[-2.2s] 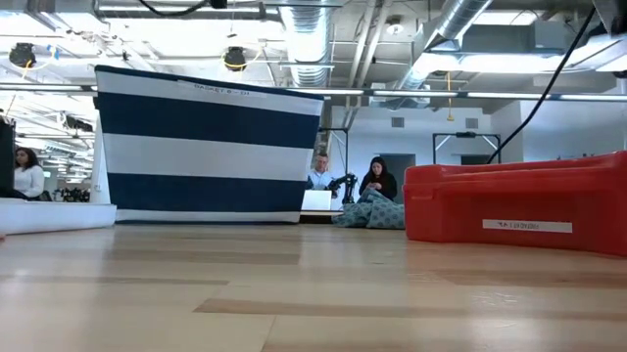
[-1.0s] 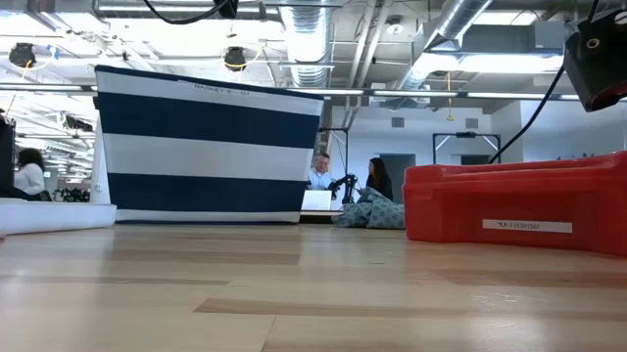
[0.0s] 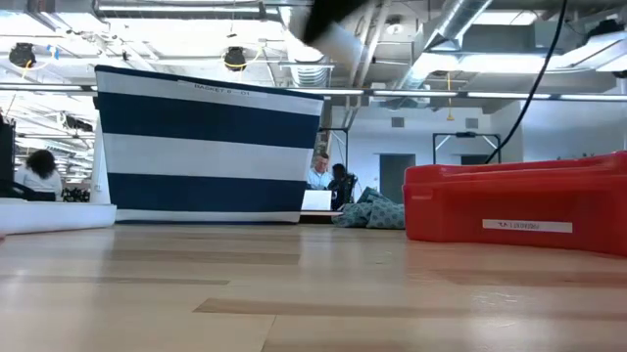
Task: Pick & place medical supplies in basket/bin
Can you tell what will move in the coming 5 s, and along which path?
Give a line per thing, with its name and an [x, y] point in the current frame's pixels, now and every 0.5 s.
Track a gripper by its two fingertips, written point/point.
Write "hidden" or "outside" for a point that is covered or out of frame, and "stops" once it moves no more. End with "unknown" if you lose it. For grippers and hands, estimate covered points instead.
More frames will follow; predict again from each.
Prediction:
robot's left gripper: outside outside outside outside outside outside [95, 76]/[99, 70] outside outside outside outside
robot's right gripper: [309, 46]/[310, 46] [262, 5]/[265, 5] [243, 95]/[249, 93] [244, 75]/[257, 70] [274, 39]/[281, 33] [343, 18]/[347, 18] outside outside outside outside outside

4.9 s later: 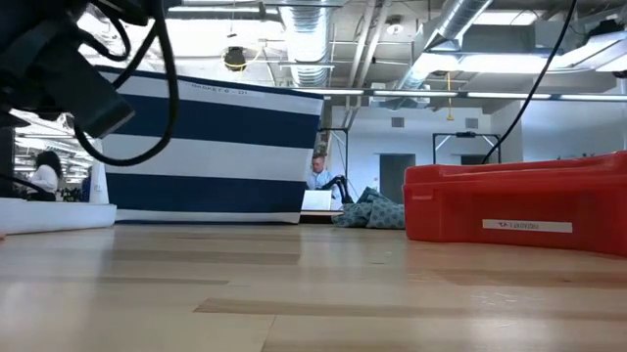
round pink item in clear plastic: hidden hidden hidden hidden [6, 233] [70, 201] [208, 113] [245, 42] [268, 82] hidden hidden
robot's left gripper: outside outside outside outside outside outside [242, 27]/[243, 26] outside [222, 93]/[223, 93] [209, 124]/[211, 126] [255, 78]/[259, 81]

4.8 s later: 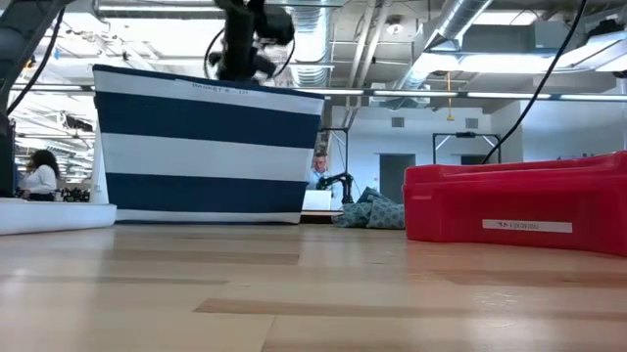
red first aid case: [525, 203] [525, 203] [525, 203] [525, 203] [525, 203] [525, 203] [525, 203] [529, 203] [537, 203] [540, 203] [416, 83]
robot's left gripper: [228, 109]/[231, 112] [301, 29]/[305, 28] outside [316, 5]/[320, 3] [310, 11]/[314, 9] [299, 20]/[303, 18] [289, 25]/[292, 24] outside outside outside outside
robot's right gripper: outside [457, 66]/[464, 69] [520, 171]/[522, 157] [534, 172]/[529, 159] [492, 118]/[489, 123] [512, 169]/[509, 165] [500, 171]/[499, 168] [503, 184]/[503, 178] [534, 210]/[533, 201] [550, 208]/[549, 205] [398, 25]/[398, 31]

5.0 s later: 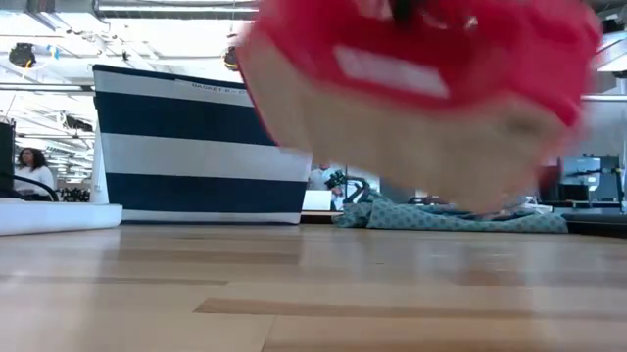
red first aid case: [416, 83] [304, 2] [260, 61] hidden hidden hidden hidden hidden hidden hidden hidden
white and teal pill organizer: [46, 217] [46, 217] [46, 217] [46, 217] [46, 217] [46, 217] [46, 217] [46, 217] [57, 219] [122, 230] [122, 230]
navy and white striped basket: [208, 149] [208, 149] [211, 149] [222, 146] stops
robot's left gripper: outside outside outside outside outside outside [49, 37]/[54, 29] outside [51, 203]/[52, 203] [161, 84]/[161, 84] [57, 126]/[57, 125]
robot's right gripper: [398, 25]/[398, 31] outside [233, 50]/[235, 52] [235, 97]/[241, 100] [220, 62]/[230, 66] outside outside outside outside outside outside/[431, 0]

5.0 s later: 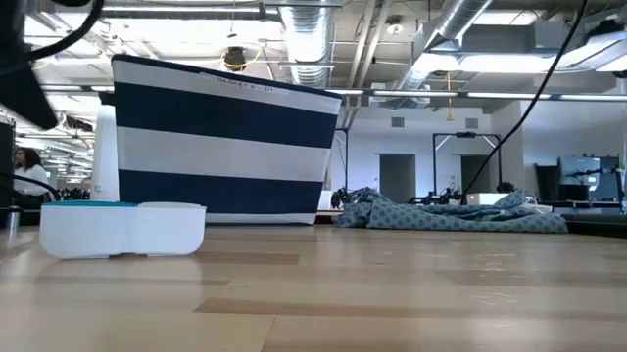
white and teal pill organizer: [122, 230] [122, 230] [122, 230] [122, 230] [122, 230] [122, 230] [122, 230] [122, 230] [122, 230] [115, 222] [103, 209]
robot's left gripper: [57, 126]/[57, 125] [97, 116]/[97, 117] [101, 168]/[101, 169] [101, 176]/[101, 176] [90, 175]/[90, 175] [79, 183]/[79, 183] outside/[0, 209] [20, 246]/[20, 247] [61, 244]/[61, 244] [84, 243]/[84, 244] [101, 244]/[101, 245]
robot's right gripper: outside/[431, 0] outside outside [394, 52]/[382, 54] [402, 51]/[394, 54] outside/[365, 20] [295, 44]/[299, 81] [231, 126]/[250, 150] [224, 147]/[250, 177] [154, 202]/[185, 234] [153, 199]/[186, 232]

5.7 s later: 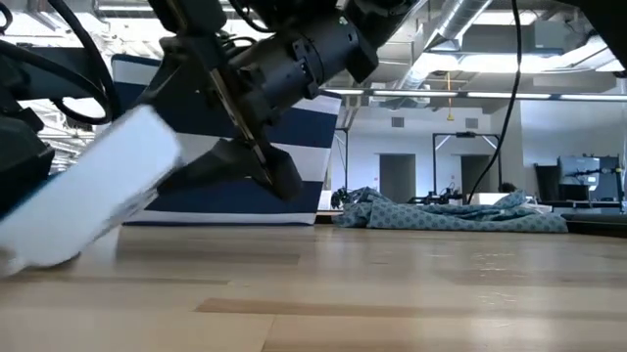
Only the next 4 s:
white and teal pill organizer: [86, 191] [193, 202] [204, 195] [266, 12] [299, 2] [268, 70] hidden hidden hidden
robot's left gripper: [73, 249]/[73, 250] [107, 241]/[107, 241] [107, 229]/[107, 229] [73, 210]/[72, 210] [146, 181]/[146, 181] [159, 65]/[159, 64] outside outside outside
robot's right gripper: [119, 133]/[156, 182] [150, 181]/[185, 213] [175, 192]/[196, 210] [246, 20]/[258, 40] outside [262, 66]/[271, 71] [260, 89]/[272, 91] [275, 23]/[286, 28] outside

